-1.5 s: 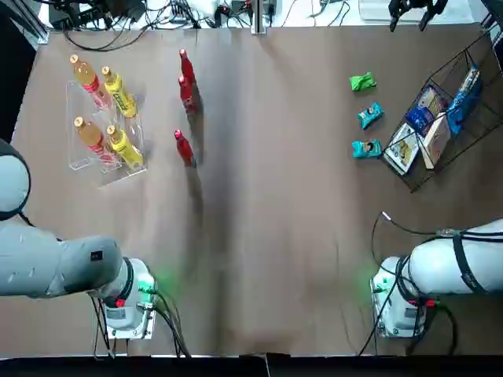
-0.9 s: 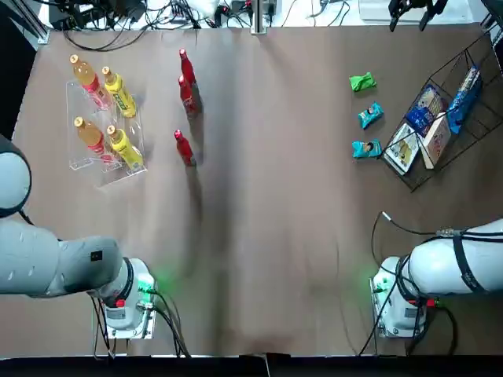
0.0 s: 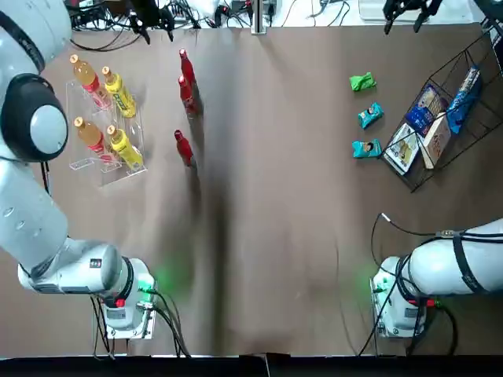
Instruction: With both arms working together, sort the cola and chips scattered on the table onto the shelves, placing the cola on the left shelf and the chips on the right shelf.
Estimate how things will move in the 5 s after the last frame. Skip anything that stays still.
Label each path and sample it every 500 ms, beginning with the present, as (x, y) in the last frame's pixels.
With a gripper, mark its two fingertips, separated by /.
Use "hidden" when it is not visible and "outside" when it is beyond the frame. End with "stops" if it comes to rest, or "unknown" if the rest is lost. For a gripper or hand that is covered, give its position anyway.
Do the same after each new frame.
red cola bottle: (188, 68) (188, 68) (188, 68) (188, 68) (188, 68) (185, 68) (167, 63) (131, 51) (99, 58) (78, 75) (73, 93)
green chip bag: (362, 82) (362, 82) (362, 82) (362, 82) (362, 82) (362, 82) (362, 82) (362, 82) (362, 80) (365, 73) (375, 66)
left gripper: (149, 44)/(172, 41) (158, 47)/(179, 44) (168, 51)/(186, 48) (176, 54)/(191, 51) (180, 55)/(190, 53) (177, 52)/(184, 51) (158, 44)/(165, 42) (118, 26)/(126, 24) (85, 32)/(94, 30) (64, 50)/(74, 47) (58, 67)/(70, 65)
right gripper: (387, 34)/(416, 32) (377, 46)/(403, 47) (366, 58)/(390, 62) (357, 67)/(379, 75) (354, 66)/(374, 79) (356, 67)/(374, 82) (357, 72)/(371, 87) (359, 76)/(370, 88) (363, 77)/(369, 84) (366, 69)/(371, 72) (377, 60)/(382, 62)

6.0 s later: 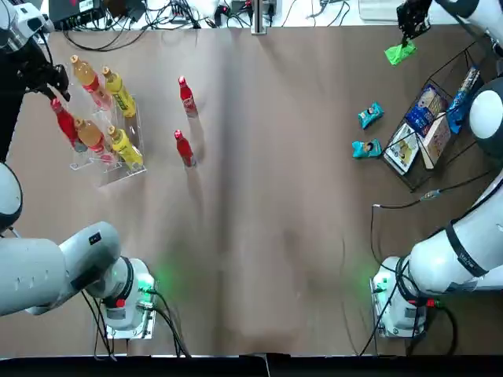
green chip bag: (400, 53) (444, 36) (488, 19) (501, 16) hidden (501, 36) (501, 41) (500, 45) (500, 46) (500, 46) hidden
left gripper: (53, 101)/(68, 100) (53, 92)/(74, 91) (53, 83)/(79, 81) (68, 75)/(94, 74) (81, 71)/(106, 69) (96, 70)/(121, 68) (113, 73)/(137, 72) (129, 76)/(153, 75) (139, 75)/(162, 72) (147, 73)/(170, 68) (158, 75)/(179, 71)
right gripper: (403, 44)/(407, 45) (447, 26)/(451, 27) (490, 8)/(494, 9) outside outside outside outside (485, 28)/(501, 33) (447, 44)/(461, 49) (399, 64)/(411, 69) (384, 79)/(394, 85)

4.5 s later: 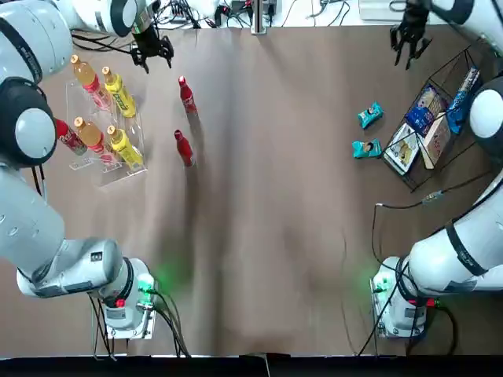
red cola bottle: (188, 97) (188, 97) (188, 97) (188, 97) (188, 97) (188, 97) (184, 95) (181, 93) (151, 85) (102, 83) (74, 92)
turquoise chip bag: (370, 115) (370, 115) (370, 115) (370, 116) (371, 117) (371, 119) (394, 95) (419, 70) (463, 45) (495, 41) (495, 57)
left gripper: (148, 73)/(171, 68) (158, 75)/(180, 71) (169, 77)/(189, 74) (176, 79)/(194, 77) (175, 82)/(191, 80) (175, 84)/(189, 82) (173, 81)/(185, 79) (172, 78)/(181, 76) (141, 67)/(150, 65) (86, 60)/(97, 58) (56, 70)/(67, 68)
right gripper: (396, 65)/(407, 70) (383, 80)/(393, 86) (370, 96)/(379, 103) (362, 107)/(370, 114) (365, 110)/(371, 114) (368, 114)/(372, 115) (390, 90)/(394, 91) (414, 64)/(418, 65) (458, 37)/(462, 38) (491, 31)/(496, 33) (495, 41)/(500, 43)

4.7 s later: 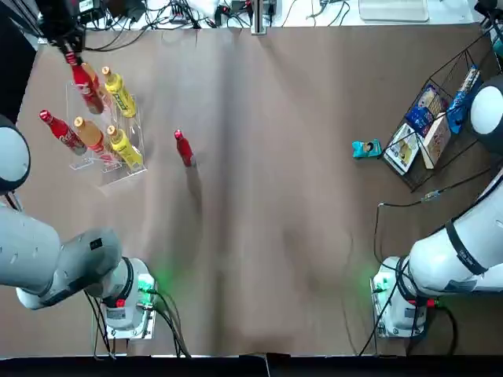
red cola bottle: (86, 84) (68, 97) (61, 103) (62, 105) stops
turquoise chip bag: (500, 45) (492, 62) (492, 65) (492, 65) hidden hidden hidden hidden hidden hidden hidden
turquoise chip bag: (366, 148) (366, 148) (366, 148) (366, 148) (366, 148) (366, 148) (367, 149) (367, 150) (368, 148) (375, 133) (382, 119)
left gripper: (68, 60)/(79, 58) (49, 75)/(61, 74) (40, 82)/(53, 82) (41, 85)/(55, 86) (64, 83)/(82, 86) (103, 79)/(129, 83) (125, 96)/(150, 98) (146, 115)/(169, 116) (164, 132)/(186, 131) stops
right gripper: (496, 35)/(501, 36) (495, 44)/(500, 46) (488, 45)/(501, 49) (449, 51)/(465, 53) (411, 70)/(429, 72) (381, 101)/(399, 105) (374, 117)/(390, 121) (368, 132)/(383, 136) (364, 143)/(378, 147) (372, 128)/(382, 131) (380, 113)/(387, 114)

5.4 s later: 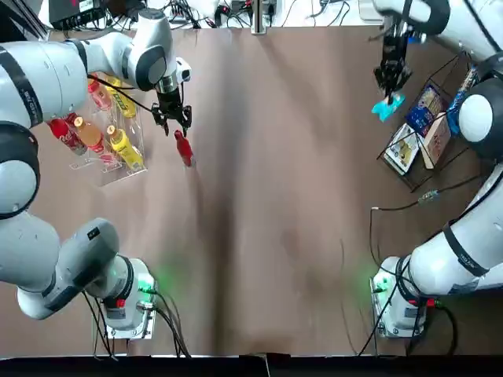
red cola bottle: (185, 148) (185, 148) (185, 148) (184, 147) (181, 144) (168, 134) (117, 100) (70, 70) (49, 64) (44, 69) (51, 75)
turquoise chip bag: (388, 107) (426, 93) (464, 79) (488, 74) (483, 86) (479, 96) stops
left gripper: (167, 136)/(186, 136) (170, 137)/(185, 136) (172, 138)/(184, 136) (173, 137)/(182, 135) (171, 133)/(180, 131) (158, 122)/(167, 120) (102, 82)/(112, 82) (51, 49)/(62, 50) (27, 43)/(39, 44) (21, 48)/(34, 50) (29, 53)/(44, 55)
right gripper: (387, 101)/(391, 101) (426, 82)/(430, 83) (465, 64)/(470, 65) (489, 56)/(496, 56) (484, 67)/(495, 65) (473, 74)/(489, 70) (443, 63)/(457, 63) (413, 53)/(428, 55) (390, 42)/(412, 46) (388, 35)/(415, 39) (392, 36)/(421, 37)

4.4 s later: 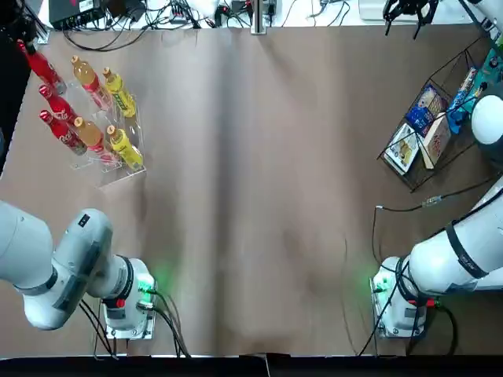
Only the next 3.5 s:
red cola bottle: (42, 68) (50, 74) (57, 79) (63, 83) stops
left gripper: (20, 47)/(31, 49) (27, 52)/(42, 54) (35, 57)/(53, 60) (46, 58)/(67, 61) (70, 44)/(98, 46) (92, 30)/(126, 30) (83, 27)/(117, 27) (77, 27)/(111, 26)
right gripper: (387, 35)/(414, 39) (391, 36)/(420, 37) (396, 36)/(425, 35) (400, 36)/(430, 33) stops

